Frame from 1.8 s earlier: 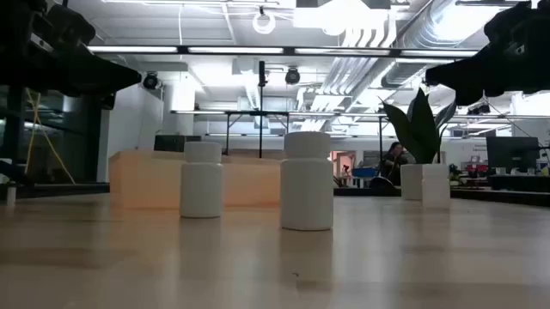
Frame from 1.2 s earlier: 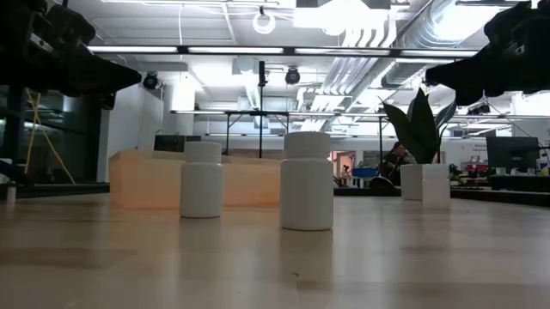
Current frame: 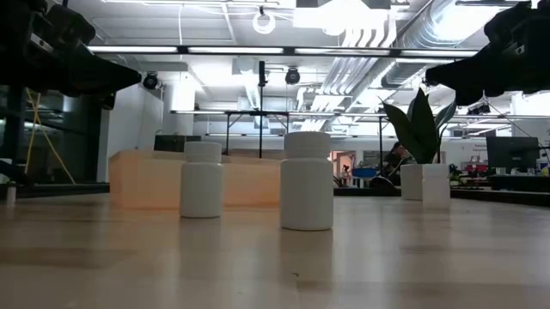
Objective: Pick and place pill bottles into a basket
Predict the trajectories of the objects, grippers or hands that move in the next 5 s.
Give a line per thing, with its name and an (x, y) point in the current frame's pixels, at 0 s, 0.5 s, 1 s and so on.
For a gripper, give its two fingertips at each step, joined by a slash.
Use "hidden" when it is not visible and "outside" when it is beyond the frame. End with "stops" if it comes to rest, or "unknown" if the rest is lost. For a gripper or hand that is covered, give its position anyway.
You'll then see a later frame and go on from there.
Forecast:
robot's right gripper: (427, 76)/(427, 76) (427, 76)/(427, 76) (427, 76)/(427, 76) (427, 76)/(427, 76) (427, 76)/(427, 76) (427, 76)/(427, 76) (427, 76)/(427, 76) (428, 75)/(428, 75) (427, 66)/(427, 66) (433, 37)/(428, 44) outside/(404, 12)

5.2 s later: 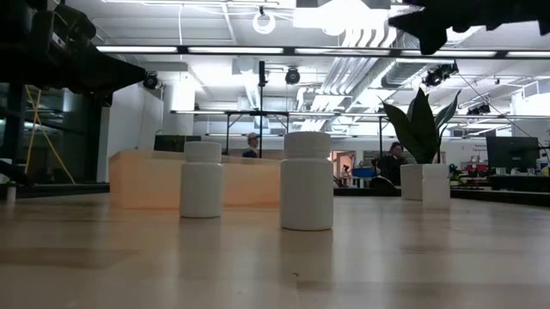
white pill bottle: (436, 186) (436, 186) (436, 186) (436, 186) (436, 186) (436, 186) (436, 186) (436, 186) (427, 179) (375, 139) (317, 98)
robot's right gripper: (400, 0)/(387, 21) (415, 38)/(404, 53) (431, 91)/(421, 98) (439, 133)/(427, 134) (439, 158)/(427, 153) (438, 179)/(426, 169) (440, 193)/(428, 180) (437, 194)/(427, 184) (432, 191)/(426, 185) (395, 163)/(392, 158) (309, 91)/(313, 92)

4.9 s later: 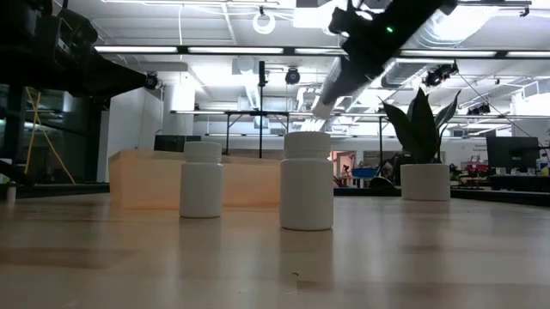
white pill bottle: (327, 99) (281, 95) (264, 125) (266, 147) hidden hidden hidden hidden hidden hidden hidden
robot's right gripper: (323, 103)/(326, 102) (273, 97)/(278, 100) (259, 128)/(263, 129) (261, 150)/(264, 151) (267, 161)/(270, 162) (268, 160)/(272, 162) (280, 89)/(281, 96) (304, 136)/(301, 140) (307, 157)/(303, 158) (309, 168)/(306, 168) (299, 152)/(299, 153)

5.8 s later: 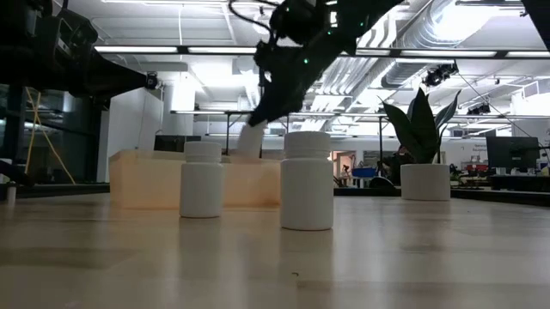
white pill bottle: (307, 181) (307, 181) (307, 181) (307, 181) (307, 181) (307, 181) (307, 181) (308, 181) (309, 181) (306, 180) (300, 160)
robot's right gripper: (250, 121)/(253, 123) (255, 145)/(258, 147) (259, 149)/(263, 150) (258, 120)/(264, 124) (273, 36)/(268, 48) (305, 121)/(289, 123) (318, 79)/(278, 105) (303, 135)/(269, 142) (312, 151)/(279, 153) (316, 182)/(285, 179) (308, 179)/(292, 174)

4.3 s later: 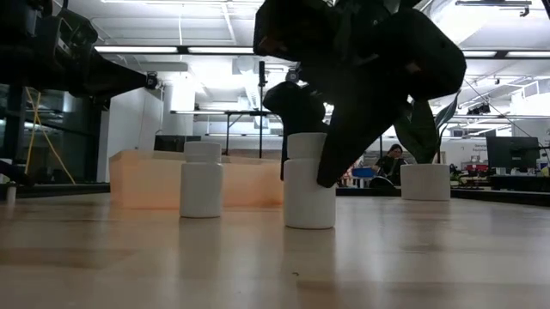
white pill bottle: (309, 181) (300, 179) (289, 136) (245, 123) (242, 166) hidden hidden hidden hidden hidden hidden
white pill bottle: (201, 180) (201, 180) (201, 180) (201, 180) (201, 180) (201, 180) (201, 180) (201, 180) (201, 180) (201, 180) (202, 116)
robot's right gripper: (320, 183)/(286, 179) (304, 179)/(286, 175) (290, 123)/(279, 120) (241, 119)/(241, 120) (247, 160)/(248, 159) (248, 160)/(249, 160) (231, 100)/(228, 109) (200, 89)/(188, 97) (205, 151)/(193, 151) (200, 152)/(193, 153) (204, 91)/(199, 92)

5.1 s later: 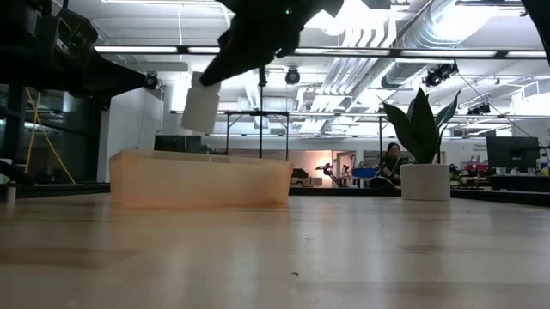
robot's left gripper: (145, 82)/(142, 78) (145, 82)/(142, 78) (145, 82)/(142, 78) (145, 82)/(142, 78) (145, 82)/(142, 78) (145, 81)/(143, 77) (147, 9)/outside (161, 57)/(153, 28) (67, 66)/(77, 45) outside outside
robot's right gripper: (204, 83)/(201, 84) (224, 144)/(225, 145) (226, 151)/(227, 152) (289, 80)/(285, 86) (388, 61)/(386, 63) (418, 67)/(417, 69) (417, 90)/(417, 92) (417, 93)/(416, 95) (417, 94)/(417, 95) (417, 92)/(416, 94) (416, 85)/(416, 86)

